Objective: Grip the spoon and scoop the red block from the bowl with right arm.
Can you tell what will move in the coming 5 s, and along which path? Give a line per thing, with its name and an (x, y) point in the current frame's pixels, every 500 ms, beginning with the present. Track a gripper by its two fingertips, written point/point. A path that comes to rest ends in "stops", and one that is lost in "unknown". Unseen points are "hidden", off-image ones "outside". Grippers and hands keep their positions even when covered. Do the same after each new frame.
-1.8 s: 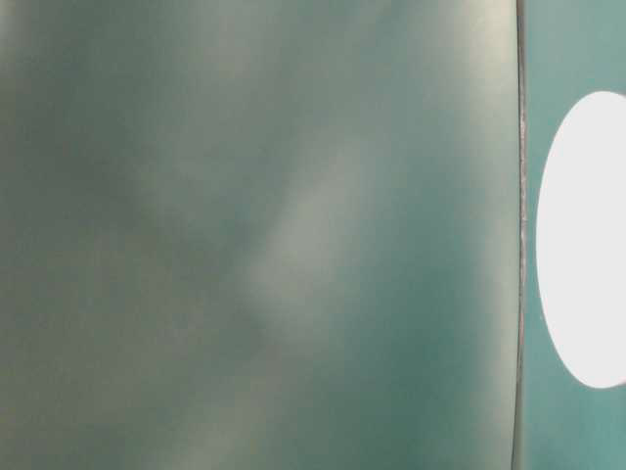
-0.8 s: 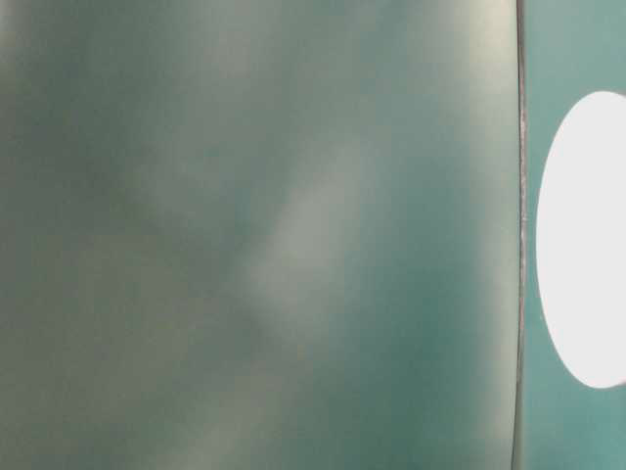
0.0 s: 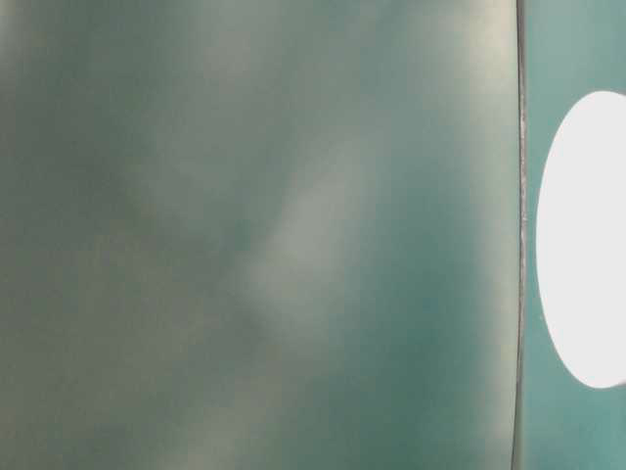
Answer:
red plastic spoon: hidden hidden hidden hidden hidden hidden hidden hidden hidden (494, 67) (480, 80)

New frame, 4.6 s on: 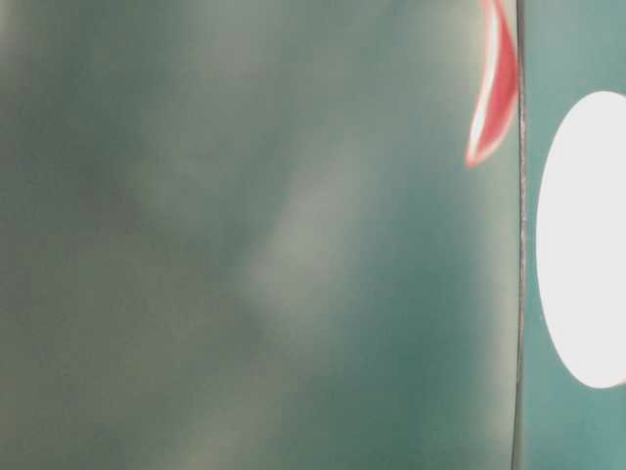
red plastic spoon: (494, 67) (477, 82) (461, 98) (473, 116) (499, 120) (521, 115) (547, 118) (575, 126) (597, 139) (611, 162) (608, 197)
black robot gripper: outside outside (391, 42)/(397, 30) (408, 63)/(414, 51) (429, 77)/(434, 65) (447, 83)/(451, 71) (471, 96)/(473, 84) (498, 111)/(499, 99) (521, 126)/(522, 114) (538, 147)/(539, 135) (538, 178)/(540, 166)

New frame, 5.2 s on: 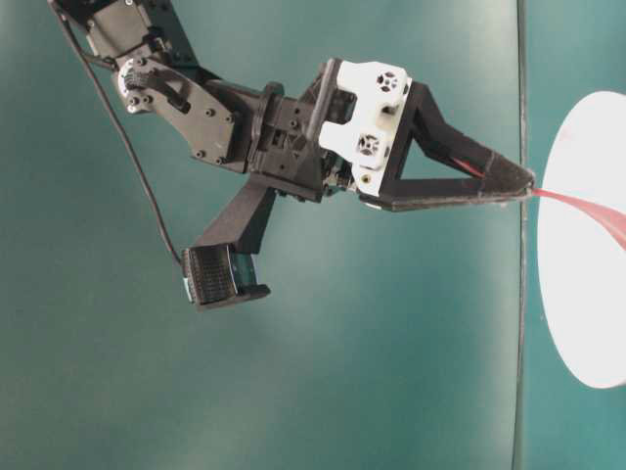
red plastic spoon: (601, 215) (587, 245) (577, 265) (574, 270) (582, 262) (597, 244) (596, 243) (593, 249) (586, 248) (579, 255) (580, 259)
small orange-red block: hidden (624, 327) (619, 338) (618, 339) (618, 339) hidden (624, 324) (623, 329) (616, 330) (606, 335) (606, 333)
black robot gripper: (532, 195)/(534, 183) (523, 217)/(526, 205) (515, 235)/(520, 223) (513, 241)/(517, 229) (520, 233)/(525, 221) (536, 216)/(540, 204) (536, 213)/(541, 201) (534, 216)/(539, 204) (530, 210)/(535, 198) (524, 213)/(530, 203) (526, 217)/(533, 206)

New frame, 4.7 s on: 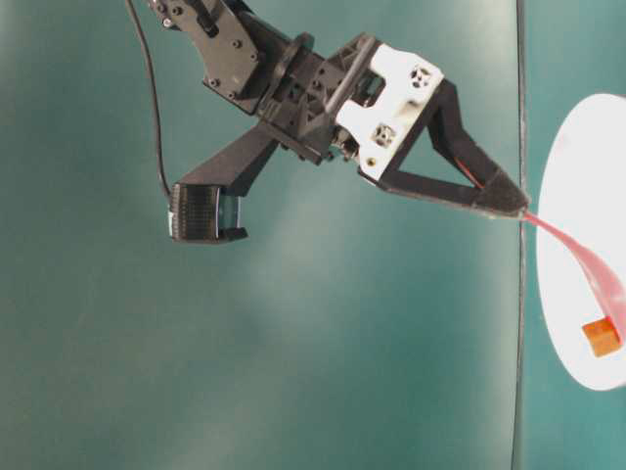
red plastic spoon: (577, 258) (583, 260) (575, 252) (545, 239) (526, 230) (516, 223) (497, 215) (470, 205) (412, 187) (394, 189) (393, 190)
small orange-red block: (602, 337) (609, 330) (597, 324) (559, 309) (535, 295) (523, 286) (500, 269) (470, 253) (413, 235) (396, 237) (395, 239)
black robot gripper: (522, 217)/(529, 207) (529, 217)/(536, 206) (523, 207)/(530, 197) (500, 191)/(508, 181) (487, 178)/(496, 168) (481, 167)/(491, 159) (467, 158)/(478, 149) (445, 146)/(455, 138) (386, 124)/(398, 116) (367, 124)/(379, 116) (366, 125)/(377, 117)

